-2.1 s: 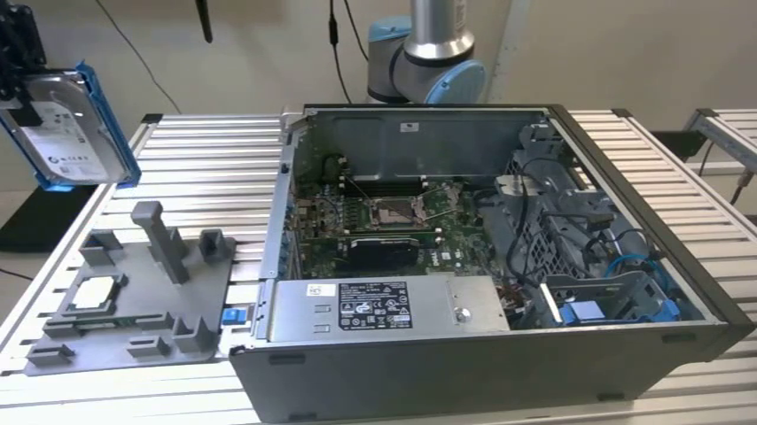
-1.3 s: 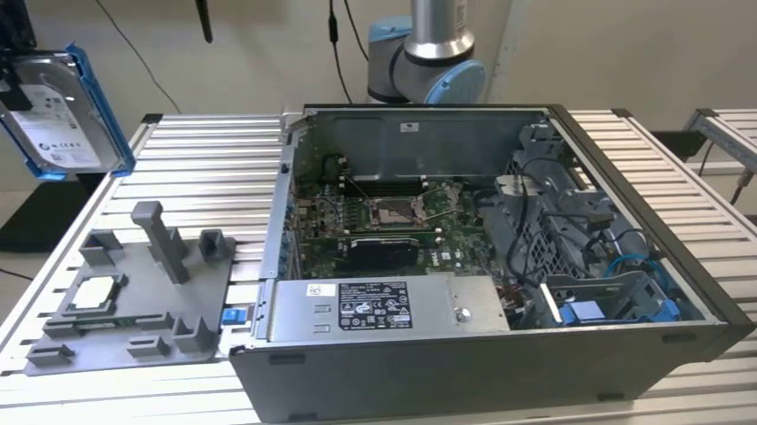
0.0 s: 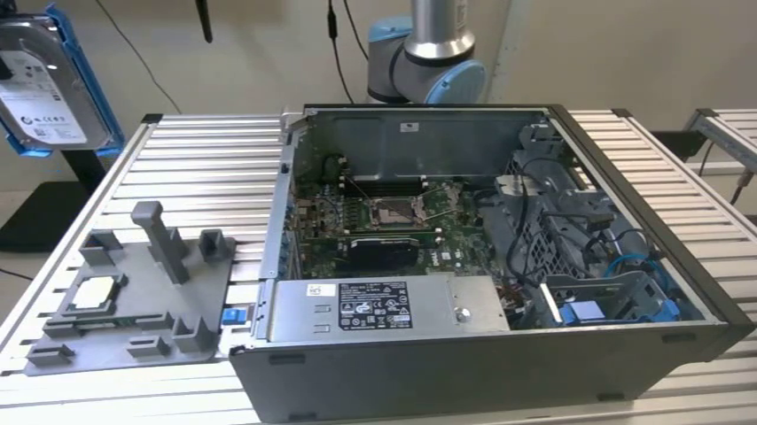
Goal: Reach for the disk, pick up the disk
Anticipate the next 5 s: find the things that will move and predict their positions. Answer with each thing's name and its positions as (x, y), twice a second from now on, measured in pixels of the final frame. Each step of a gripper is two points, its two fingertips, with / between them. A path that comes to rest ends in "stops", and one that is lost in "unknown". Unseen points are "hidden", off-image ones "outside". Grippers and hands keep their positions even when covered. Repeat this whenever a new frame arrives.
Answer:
hard disk in blue caddy: (44, 86) (39, 76) (34, 66) (28, 57) (27, 53) (25, 50) (24, 47) (29, 47) (38, 47) (48, 47) (61, 47)
gripper: (10, 72)/(10, 72) (3, 61)/(3, 61) outside outside outside outside outside outside (1, 32)/(1, 32) (13, 32)/(13, 32) (26, 32)/(26, 32)

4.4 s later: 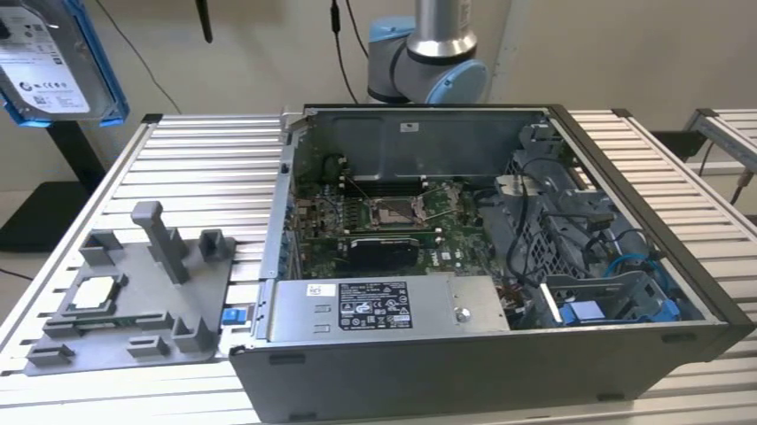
hard disk in blue caddy: (45, 47) (58, 47) (73, 47) (88, 47) (101, 47) (115, 47) (129, 47) (143, 47) (157, 47) (171, 47) (187, 47)
gripper: (11, 32)/(11, 32) (24, 32)/(24, 32) (38, 32)/(38, 32) (53, 32)/(53, 32) (69, 32)/(69, 32) (84, 32)/(84, 32) (99, 32)/(99, 32) (115, 32)/(115, 32) (130, 32)/(130, 32) (146, 31)/(146, 31) (161, 31)/(161, 31)

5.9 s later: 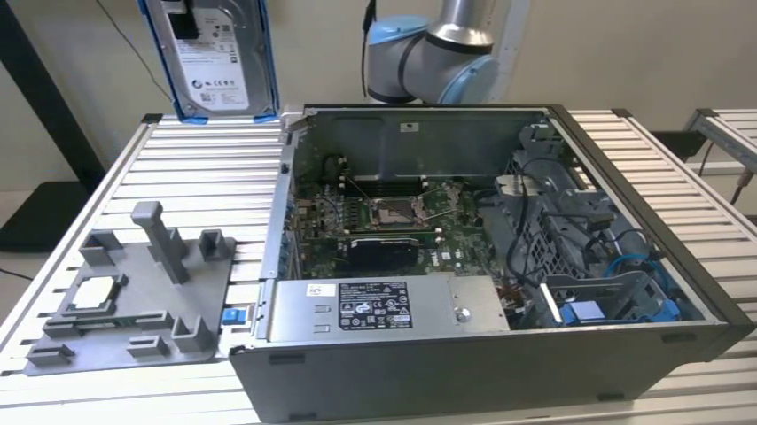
hard disk in blue caddy: (215, 46) (235, 46) (254, 45) (274, 45) (294, 45) (316, 45) (338, 45) (359, 45) (381, 45) (402, 45) (423, 45)
gripper: (191, 31)/(191, 31) (211, 31)/(211, 31) (230, 31)/(230, 31) (252, 31)/(252, 31) (274, 31)/(274, 31) (296, 32)/(296, 32) (318, 32)/(318, 32) (340, 32)/(340, 32) (361, 32)/(361, 32) (382, 32)/(382, 32) (403, 32)/(403, 32)

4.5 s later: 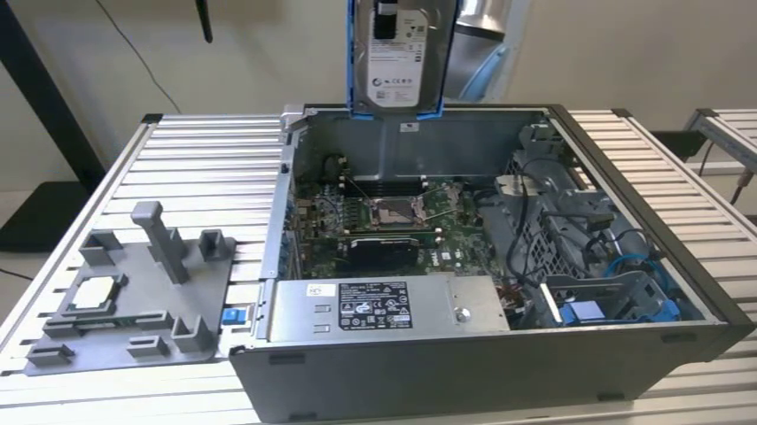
hard disk in blue caddy: (402, 45) (423, 45) (442, 45) (460, 45) (478, 45) (496, 45) (513, 45) (530, 45) (547, 45) (558, 45) (561, 46)
gripper: (382, 32)/(382, 32) (403, 32)/(403, 32) (423, 32)/(423, 32) (442, 33)/(442, 33) (460, 33)/(460, 33) (477, 33)/(477, 33) (497, 34)/(497, 34) (524, 34)/(524, 34) (538, 34)/(538, 34) stops

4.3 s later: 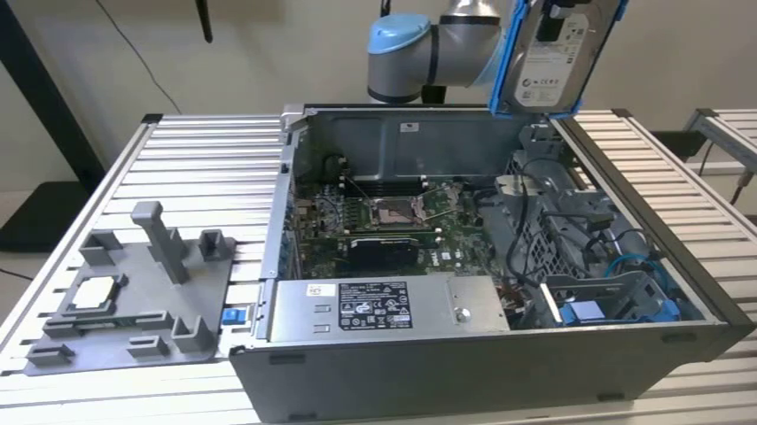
hard disk in blue caddy: (557, 45) (560, 46) (563, 47) (568, 49) (574, 53) (580, 56) (586, 60) (593, 64) (601, 70) (610, 75) (620, 81)
gripper: (539, 34)/(539, 34) (540, 34)/(540, 34) (543, 36)/(543, 36) (549, 39)/(549, 39) (554, 43)/(554, 43) (559, 46)/(559, 46) (565, 50)/(565, 50) (572, 55)/(572, 55) (579, 60)/(579, 60) (586, 66)/(586, 66) (595, 73)/(595, 73)

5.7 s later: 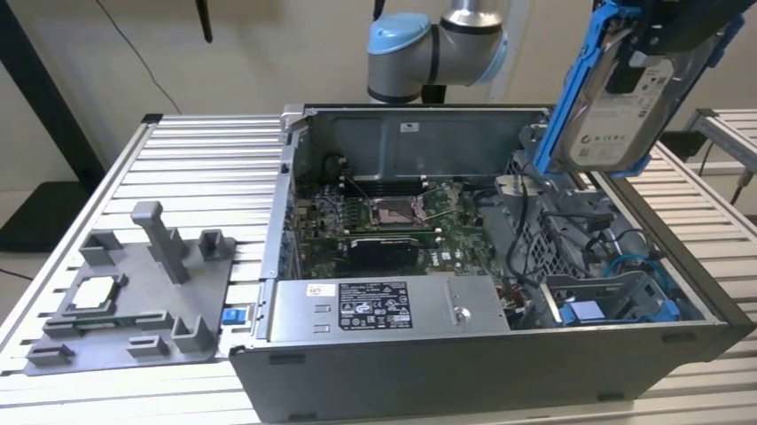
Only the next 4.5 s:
hard disk in blue caddy: (633, 90) (642, 96) (652, 104) (662, 114) (673, 124) (683, 134) (693, 144) (701, 151) (708, 158) (714, 163)
gripper: (608, 84)/(608, 84) (618, 92)/(618, 92) (629, 101)/(629, 101) (639, 110)/(639, 110) (650, 119)/(650, 119) (663, 131)/(663, 131) (675, 141)/(675, 141) (684, 150)/(684, 150) (689, 155)/(689, 155) (689, 157)/(689, 157)

